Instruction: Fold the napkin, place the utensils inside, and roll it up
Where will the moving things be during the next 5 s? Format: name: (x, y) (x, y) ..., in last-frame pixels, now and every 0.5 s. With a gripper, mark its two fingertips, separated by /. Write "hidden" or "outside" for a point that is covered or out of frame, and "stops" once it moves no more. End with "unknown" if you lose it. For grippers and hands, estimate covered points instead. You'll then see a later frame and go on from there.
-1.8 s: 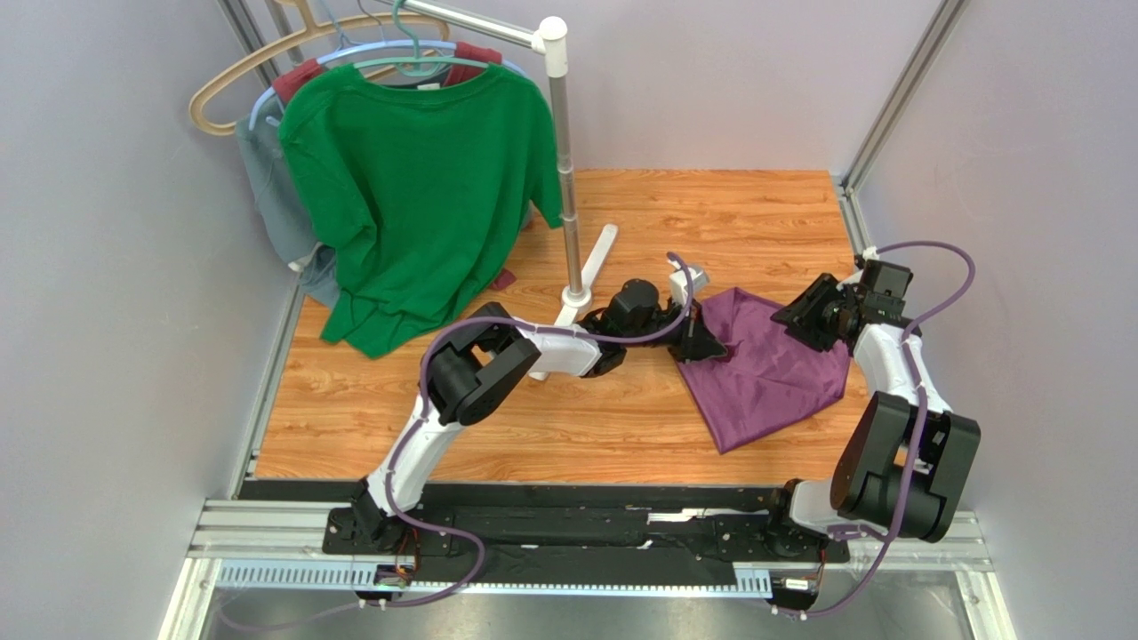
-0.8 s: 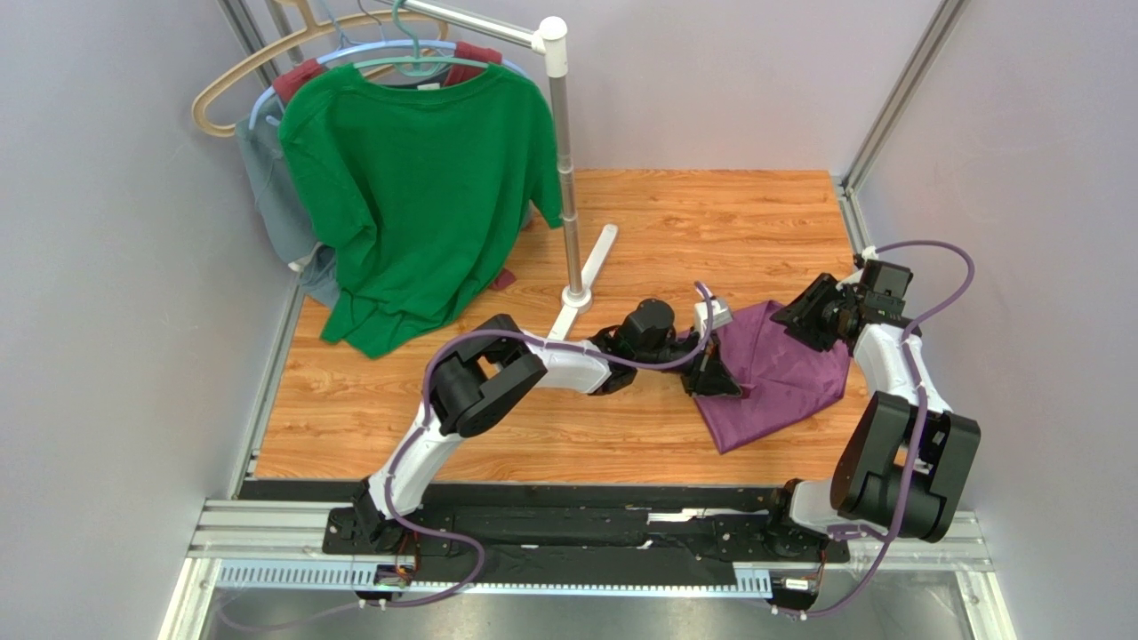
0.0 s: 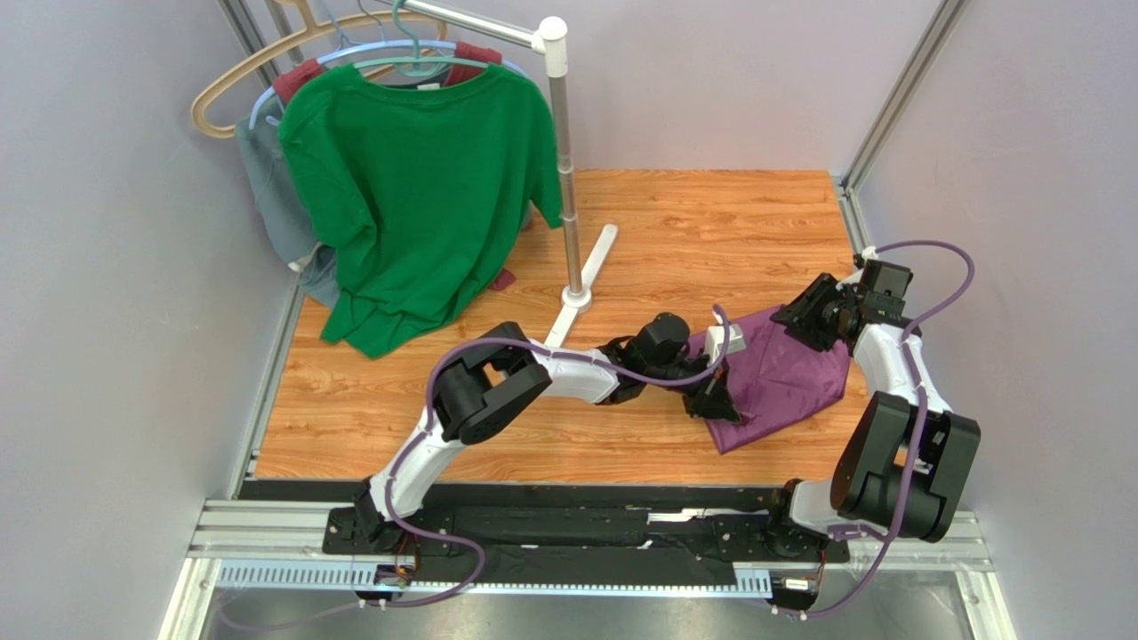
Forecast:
purple cloth napkin: (763, 373) (763, 373) (763, 373) (763, 373) (763, 373) (763, 373) (765, 374) (759, 376) (718, 383) (673, 391) (677, 391)
robot's left gripper: (741, 420)/(741, 420) (730, 416)/(739, 438) (683, 351)/(701, 371) (604, 310)/(629, 316) (607, 312)/(630, 317) (608, 314)/(630, 319) (607, 315)/(629, 320) (609, 304)/(630, 313) (562, 308)/(588, 314) (511, 323)/(540, 323) (511, 325)/(540, 326)
robot's right gripper: (776, 316)/(787, 327) (775, 316)/(787, 327) (736, 325)/(750, 332) (696, 374)/(714, 376) (689, 402)/(709, 400) (693, 398)/(708, 395) (698, 399)/(702, 398) (693, 400)/(693, 400) (643, 399)/(643, 399) (593, 411)/(599, 408) (587, 417)/(604, 407)

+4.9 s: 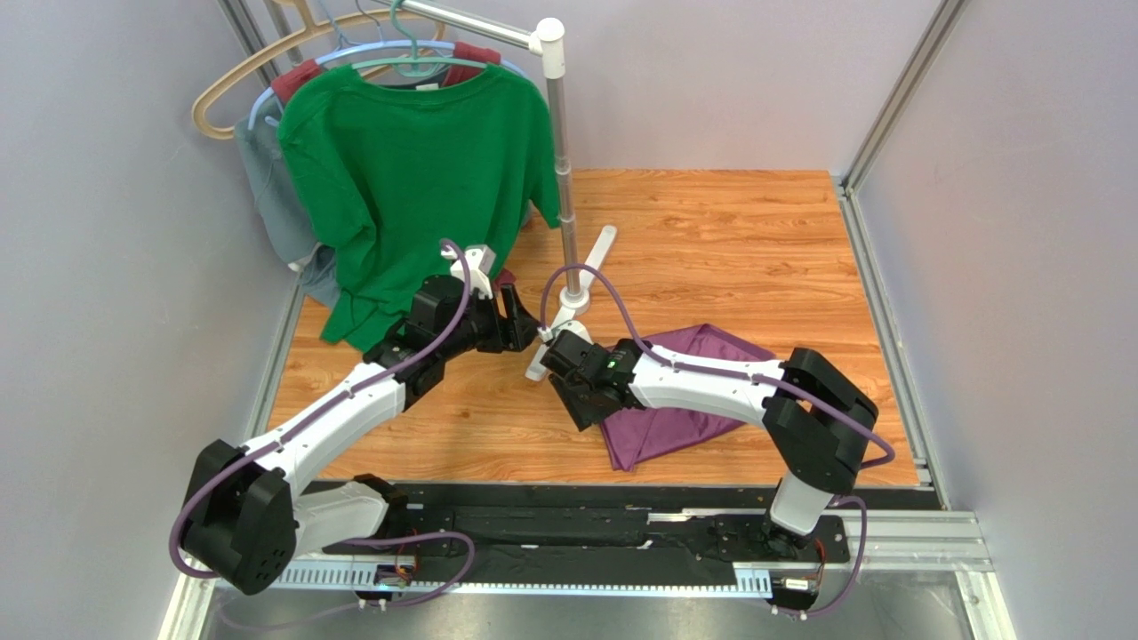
robot's left gripper: (512, 325)/(541, 326) (506, 326)/(535, 326) (505, 325)/(533, 326) (505, 323)/(533, 324) (514, 320)/(541, 324) (540, 323)/(562, 333) (570, 335)/(591, 349) (573, 337)/(594, 351) (589, 334)/(614, 347) (591, 350)/(613, 355) (611, 351)/(616, 352)
robot's right gripper: (584, 417)/(603, 406) (596, 423)/(605, 418) (600, 426)/(605, 423) (592, 427)/(592, 427) (595, 436)/(595, 436) (605, 418)/(605, 418) (620, 417)/(620, 417) (635, 413)/(635, 413) stops

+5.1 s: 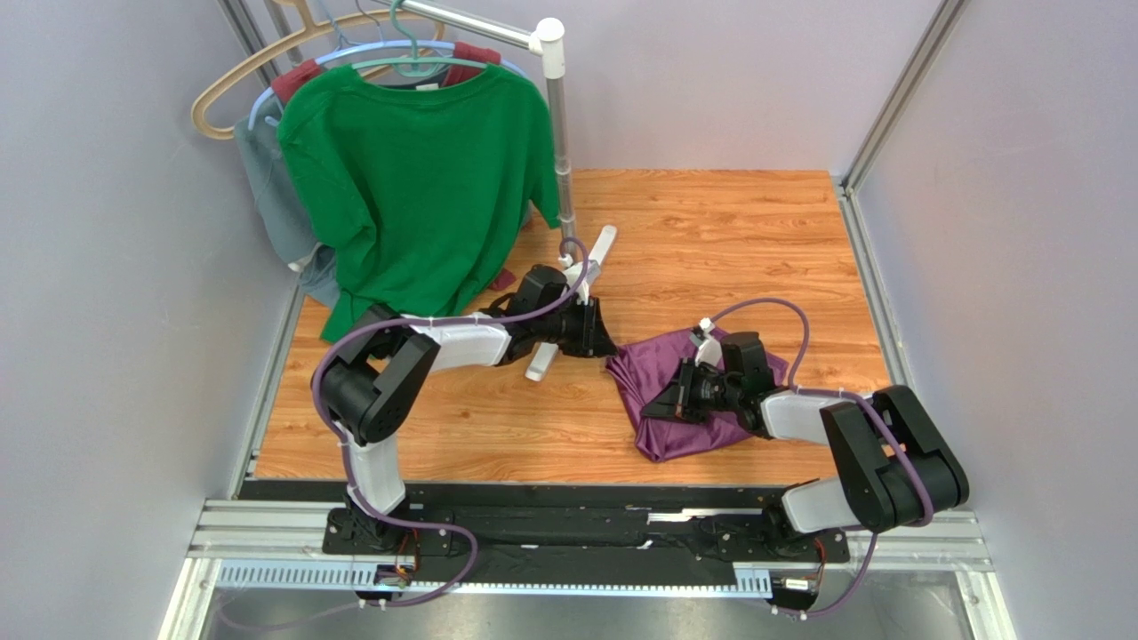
robot's left gripper: (613, 351)/(617, 352) (620, 349)/(620, 349) (621, 348)/(621, 348) (621, 348)/(621, 348) (621, 348)/(621, 348) (621, 348)/(621, 348) (620, 348)/(620, 348) (600, 354)/(600, 354) (593, 352)/(596, 353) (591, 332)/(616, 340) (586, 348)/(605, 360)
robot's right gripper: (642, 409)/(642, 409) (646, 410)/(647, 410) (637, 409)/(655, 412) (621, 429)/(648, 422) (617, 444)/(644, 435) (614, 452)/(638, 443) (627, 450)/(632, 448) (609, 458)/(609, 458) (626, 452)/(626, 452) (636, 447)/(636, 447) (648, 430)/(648, 430)

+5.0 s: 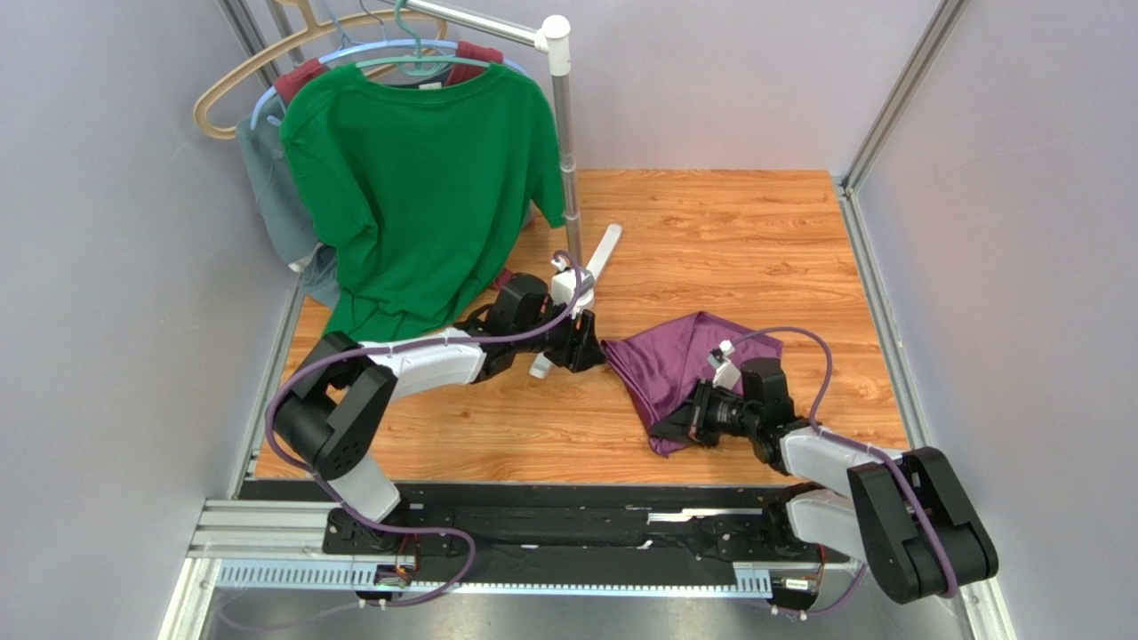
robot's left gripper: (590, 348)/(606, 359) (608, 356)/(615, 361) (630, 355)/(636, 358) (641, 351)/(646, 353) (649, 348)/(654, 350) stops
robot's right gripper: (650, 428)/(650, 428) (663, 427)/(663, 427) (665, 427)/(665, 427) (665, 428)/(665, 428) (665, 428)/(665, 428) (666, 428)/(666, 428) (672, 401)/(683, 409) (628, 434)/(644, 433) (641, 437)/(659, 434) (655, 437)/(673, 434) (660, 436)/(678, 432)

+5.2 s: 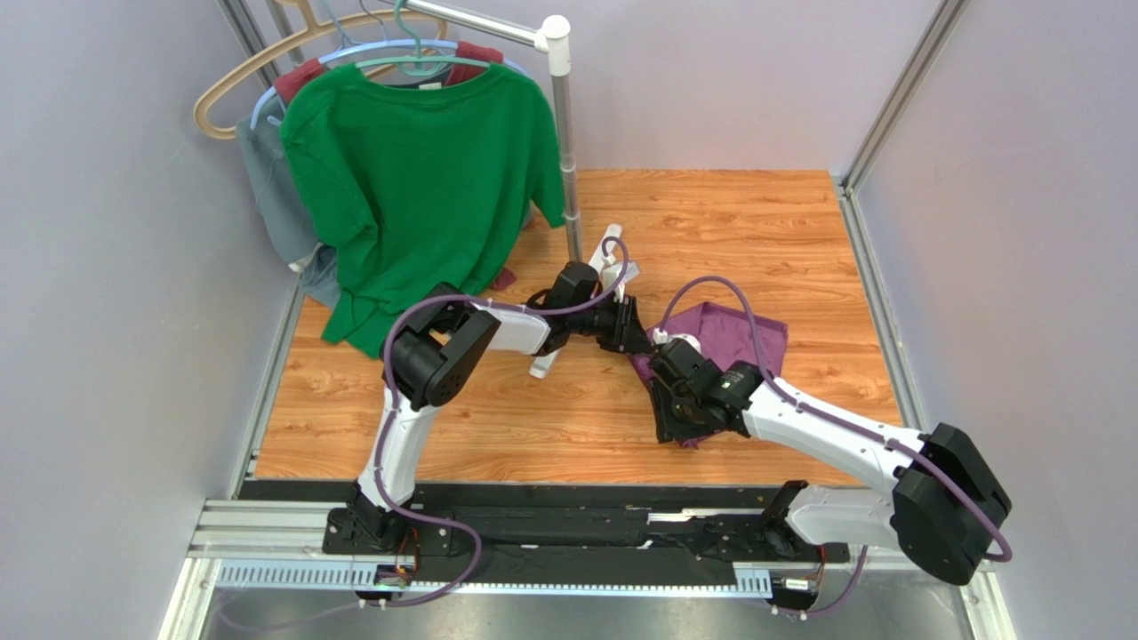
robot's left gripper: (652, 350)/(656, 351) (652, 350)/(656, 351) (652, 349)/(656, 350) (652, 345)/(665, 349) (636, 314)/(652, 319) (628, 333)/(639, 338) (633, 340)/(642, 344) (642, 344)/(649, 345) stops
robot's right gripper: (660, 435)/(679, 431) (662, 433)/(682, 430) (668, 435)/(688, 432) (671, 435)/(684, 433) (660, 434)/(671, 433) (654, 433)/(664, 433) (652, 434)/(662, 433) (651, 433)/(662, 433) (643, 417)/(670, 414) (630, 399)/(655, 391) (627, 392)/(651, 382)

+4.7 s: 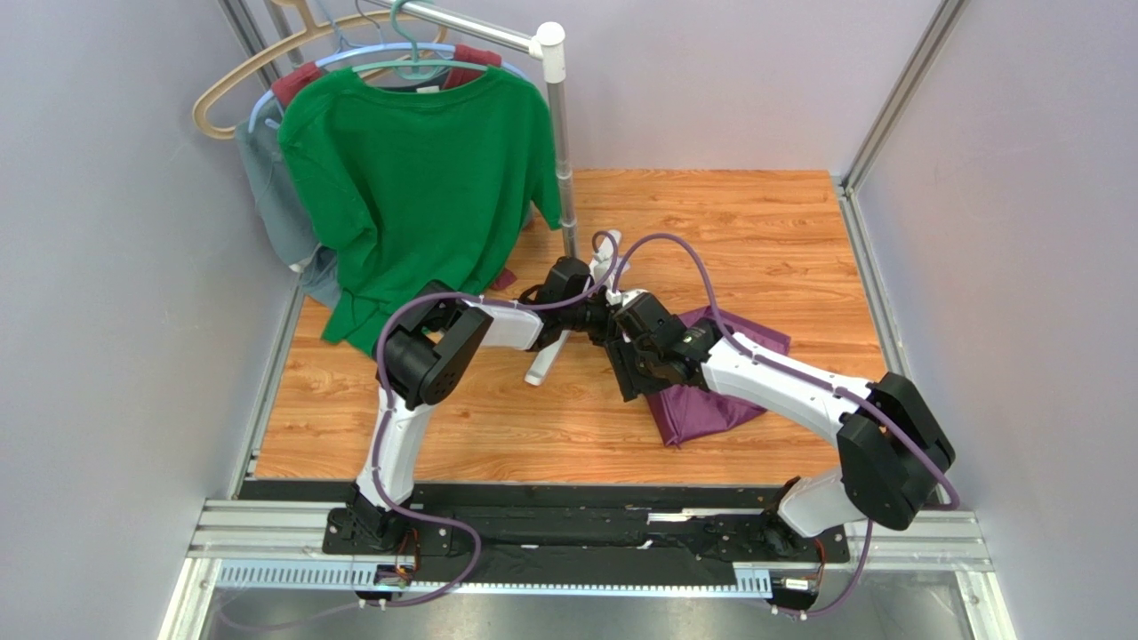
purple cloth napkin: (706, 370) (706, 370) (706, 370) (705, 372) (698, 376) (687, 382) stops
robot's left gripper: (642, 345)/(649, 346) (642, 345)/(649, 346) (642, 346)/(649, 347) (643, 345)/(650, 346) (641, 340)/(656, 343) (630, 314)/(648, 319) (613, 330)/(634, 336) (603, 337)/(623, 345) (605, 341)/(622, 347) (613, 346)/(623, 348) (625, 351)/(625, 351)

